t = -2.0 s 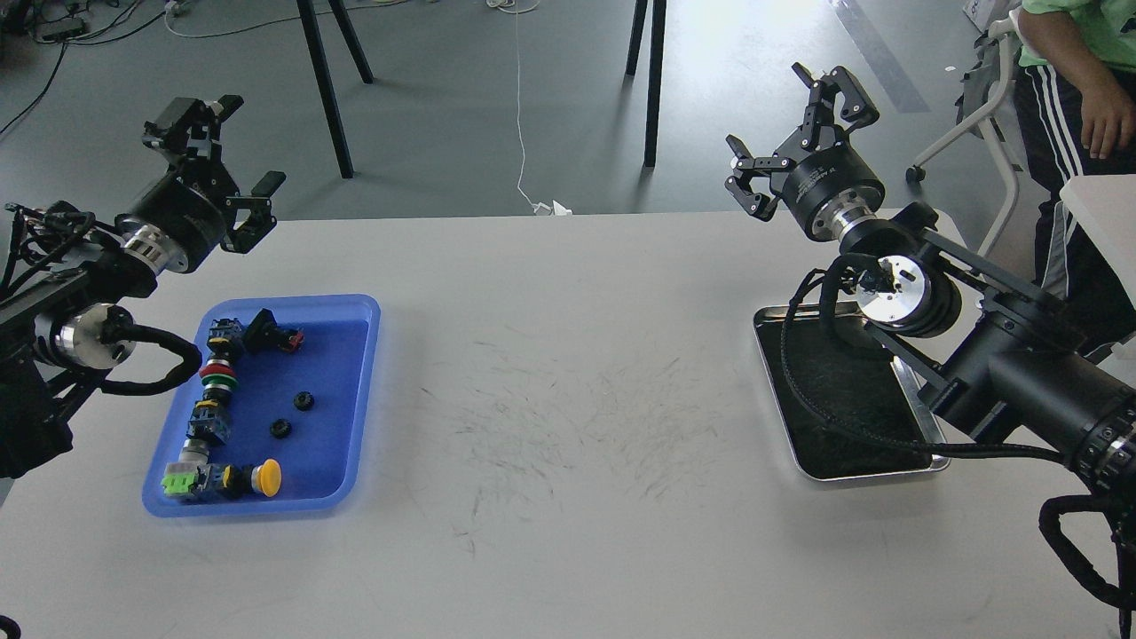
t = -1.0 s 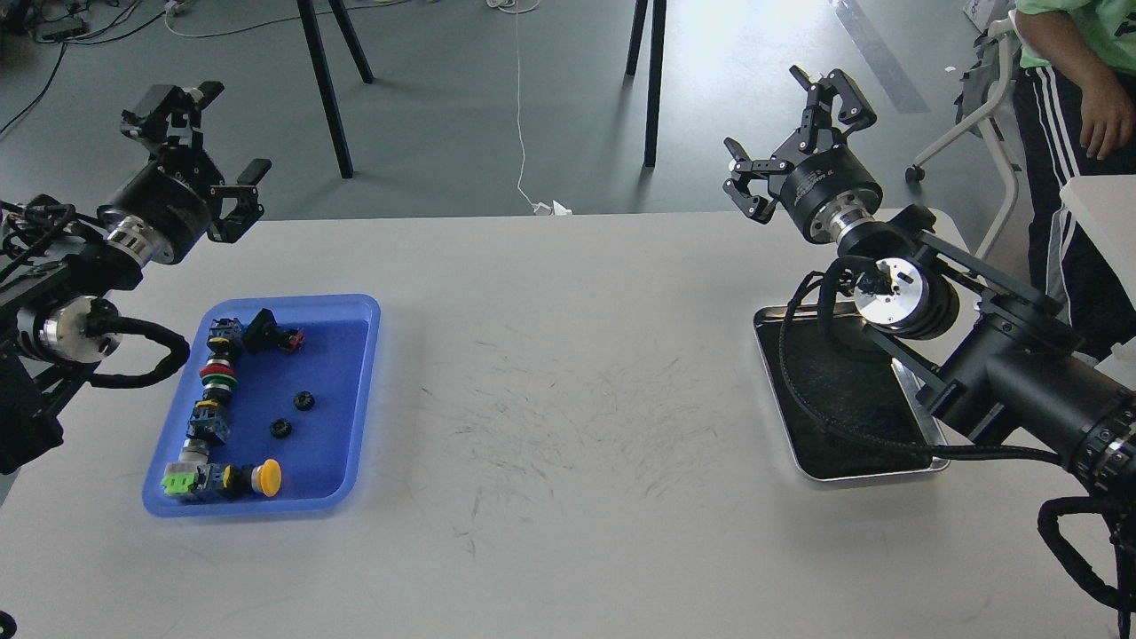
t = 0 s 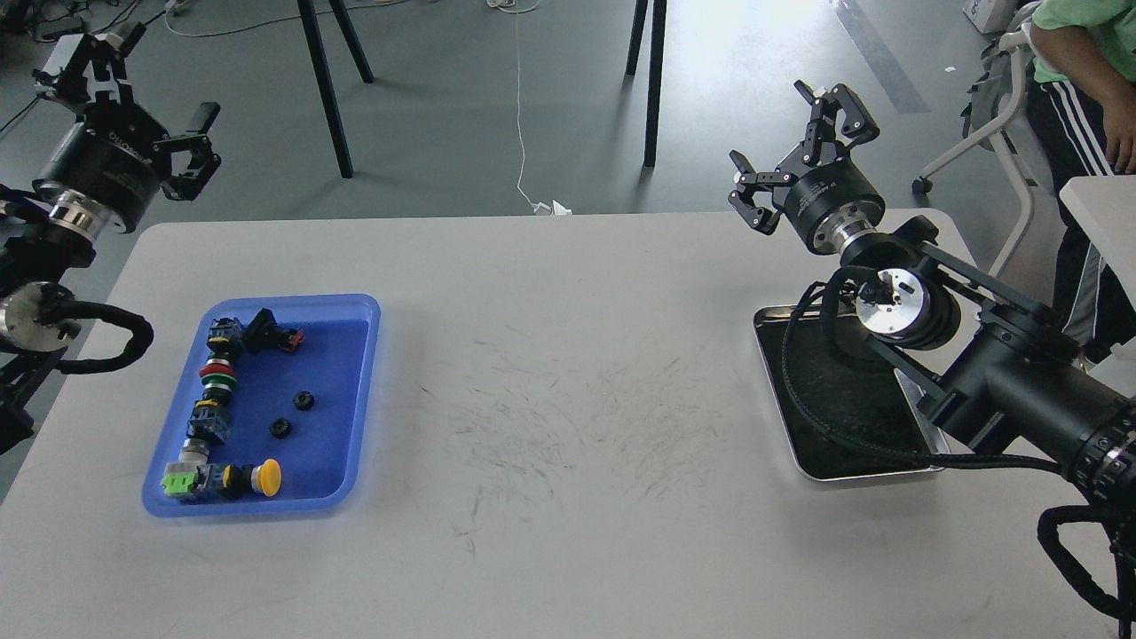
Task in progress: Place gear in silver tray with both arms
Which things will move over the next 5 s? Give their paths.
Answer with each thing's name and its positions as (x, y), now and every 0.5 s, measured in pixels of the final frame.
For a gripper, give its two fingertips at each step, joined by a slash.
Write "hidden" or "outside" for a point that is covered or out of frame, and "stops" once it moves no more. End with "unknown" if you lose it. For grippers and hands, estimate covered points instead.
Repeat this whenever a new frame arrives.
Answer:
robot's left gripper: (137, 31)/(209, 103) (226, 126)/(264, 198) (241, 119)/(278, 194) (247, 132)/(278, 206) (200, 144)/(227, 217) (253, 168)/(255, 238) (265, 216)/(220, 258) (308, 307)/(247, 315) (320, 314)/(260, 317) (322, 369)/(261, 357) (319, 385)/(259, 370)
robot's right gripper: (800, 87)/(740, 150) (790, 89)/(731, 152) (788, 91)/(729, 153) (781, 93)/(723, 155) stops

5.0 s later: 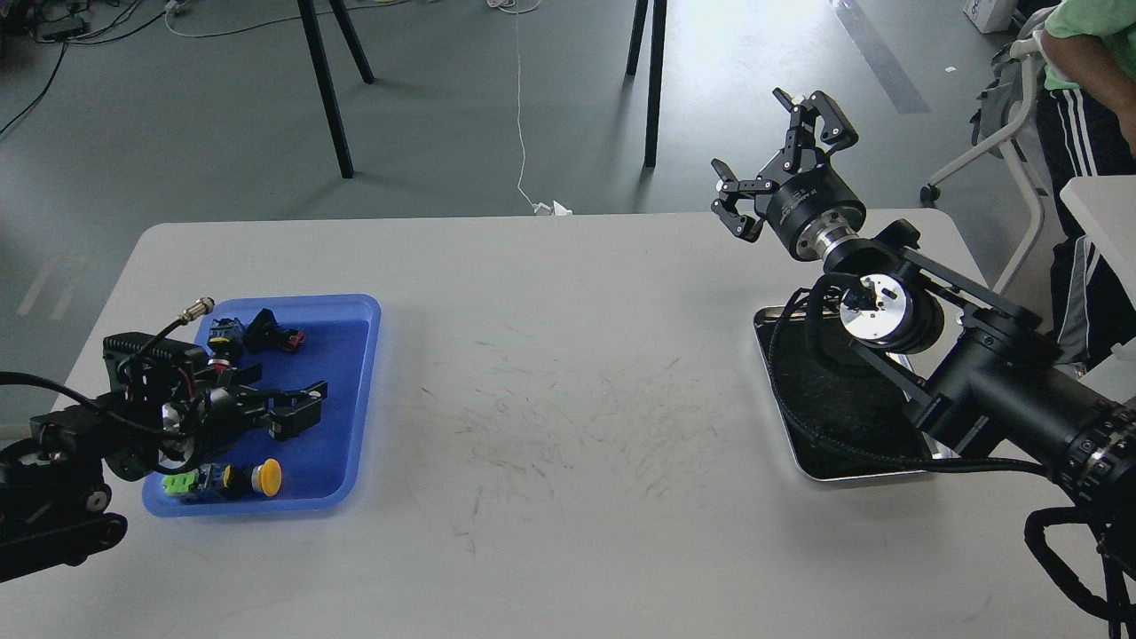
robot's left gripper: (323, 386)/(264, 371) (332, 395)/(276, 381) (324, 397)/(277, 385) (332, 401)/(299, 392) (320, 400)/(307, 397) (304, 376)/(295, 375) (313, 328)/(300, 327) (458, 311)/(446, 308) (601, 366)/(594, 360) (669, 414)/(662, 406) (690, 422)/(676, 407)
robot's right gripper: (779, 95)/(722, 158) (776, 95)/(719, 159) (775, 95)/(719, 159) (777, 96)/(720, 159) (775, 98)/(719, 162) (775, 98)/(719, 161) (775, 95)/(719, 158) (778, 84)/(721, 149) (792, 71)/(735, 137) stops

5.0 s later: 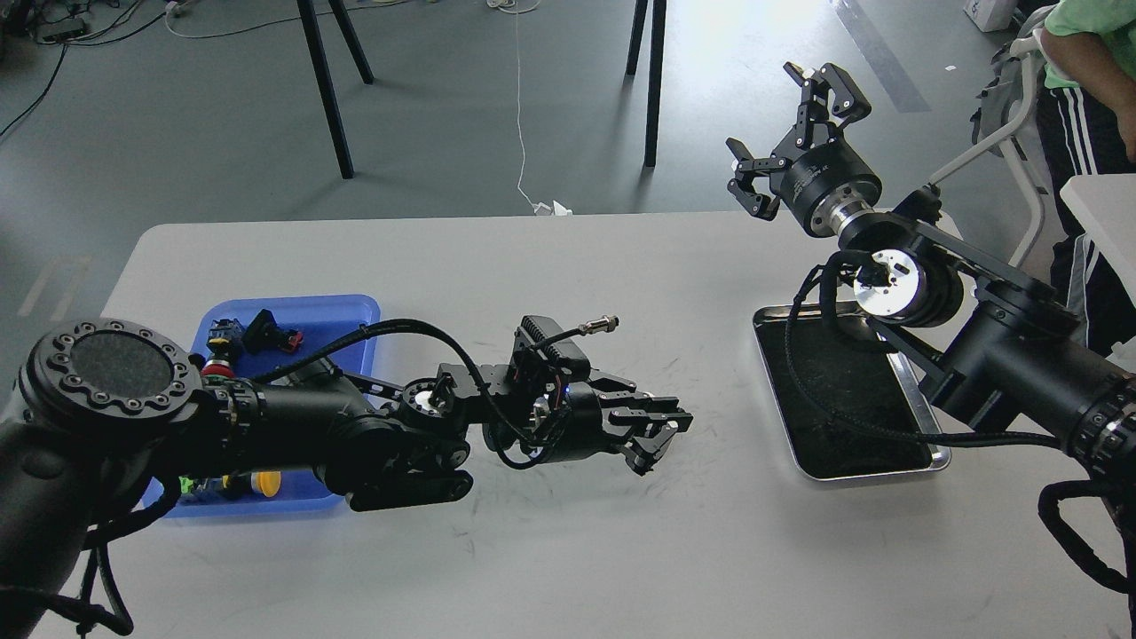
robot's left gripper: (689, 422)/(675, 407) (665, 416)/(635, 387) (505, 183)/(463, 183) (246, 57)/(231, 110) (189, 33)/(204, 103) (213, 92)/(232, 162) (210, 81)/(233, 152) (204, 81)/(229, 152) (187, 86)/(212, 157) stops
robot's right gripper: (790, 69)/(736, 137) (787, 70)/(733, 138) (752, 93)/(722, 167) (680, 135)/(693, 203) (645, 213)/(697, 240) (662, 341)/(710, 305) (683, 409)/(719, 355) (662, 454)/(690, 397) (650, 464)/(675, 410) (646, 476)/(668, 425) (649, 469)/(667, 427)

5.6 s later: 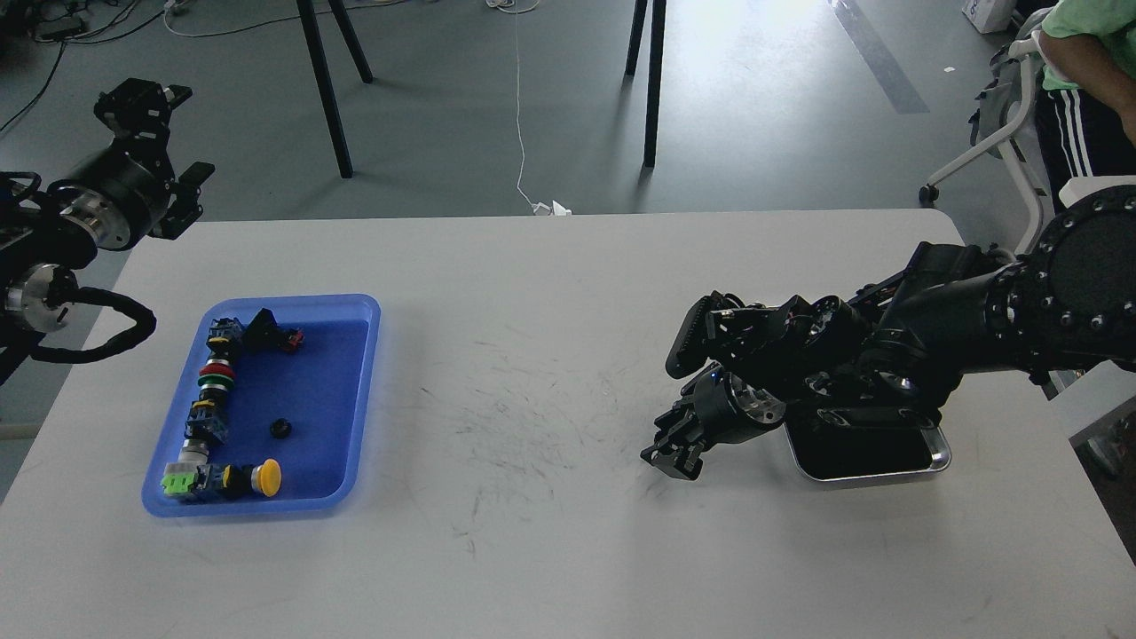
small black gear: hidden hidden hidden hidden hidden hidden hidden (806, 412) (807, 394) (826, 369) (838, 353)
robot's left gripper: (178, 92)/(203, 163) (176, 96)/(201, 166) (175, 100)/(200, 169) (169, 100)/(194, 170) (168, 101)/(193, 171) (168, 100)/(193, 170) (154, 99)/(180, 169) (153, 99)/(179, 169) (150, 92)/(180, 162) (130, 119)/(188, 180) (202, 105)/(249, 173)
robot's right gripper: (652, 462)/(664, 434) (654, 450)/(661, 434) (668, 453)/(675, 434) (678, 456)/(681, 449) (723, 369)/(725, 366) (857, 353)/(859, 350) (865, 351)/(868, 348) (836, 358)/(861, 333) (788, 322)/(825, 289) (723, 76)/(768, 83) outside/(823, 25)

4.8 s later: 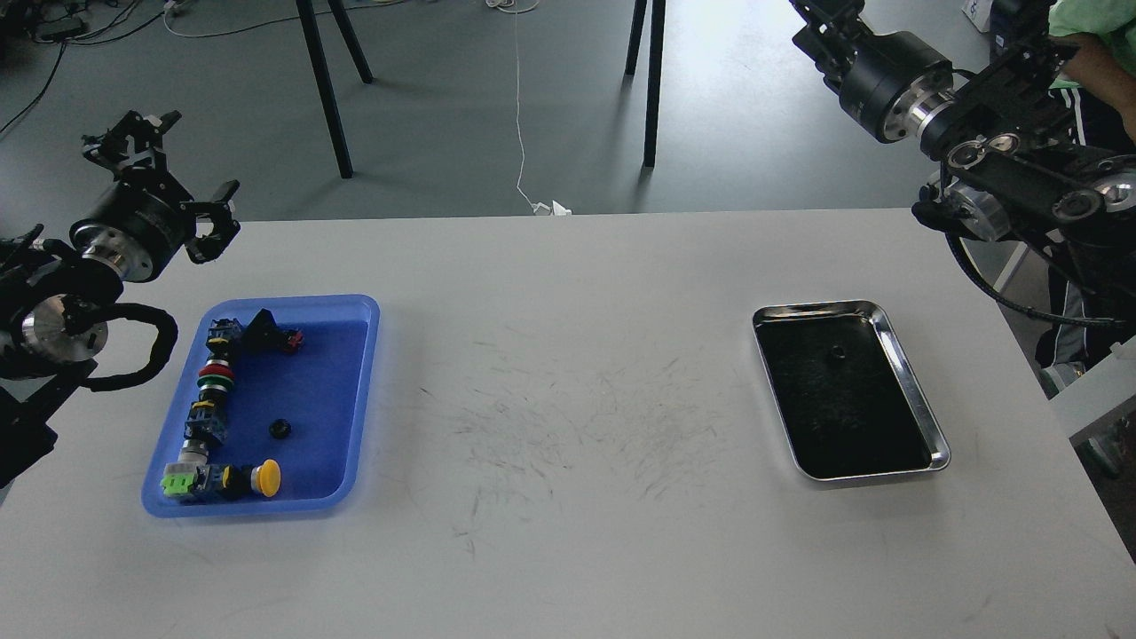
robot's left gripper: (173, 119)/(229, 181) (230, 121)/(264, 188) (207, 123)/(243, 192) (167, 123)/(214, 192) (196, 153)/(236, 222) (212, 183)/(221, 251) (138, 157)/(140, 218) (220, 266)/(200, 314) (236, 313)/(199, 345) (275, 322)/(235, 346) (294, 379)/(245, 380)
robot's right gripper: outside/(802, 32) outside/(849, 43) (838, 29)/(816, 97) (836, 37)/(812, 107) (835, 69)/(807, 138) (820, 77)/(793, 145) (816, 86)/(789, 153) (807, 95)/(781, 162) (794, 99)/(769, 165) (796, 105)/(771, 170) (793, 111)/(769, 176)

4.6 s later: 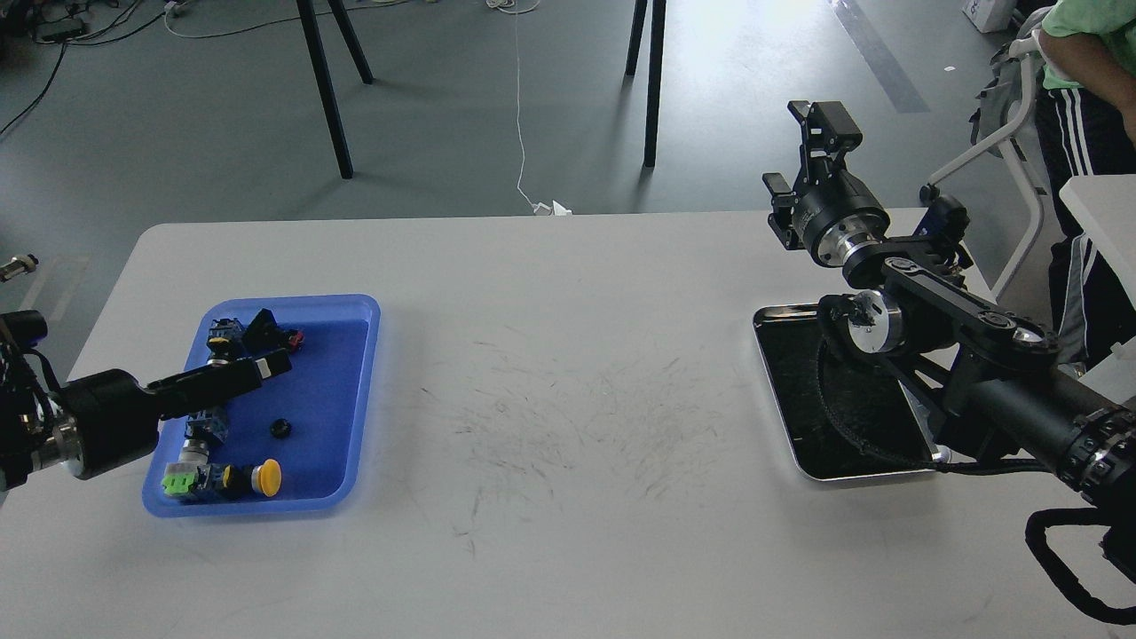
robot's left gripper: (282, 348)/(239, 365) (295, 374)/(246, 375) (320, 403)/(274, 396) (313, 410)/(266, 398) (310, 423)/(262, 408) (307, 417)/(259, 400) (301, 437)/(257, 409) (313, 425)/(271, 393) (316, 434)/(281, 405) (302, 434)/(271, 408) (306, 442)/(280, 419)

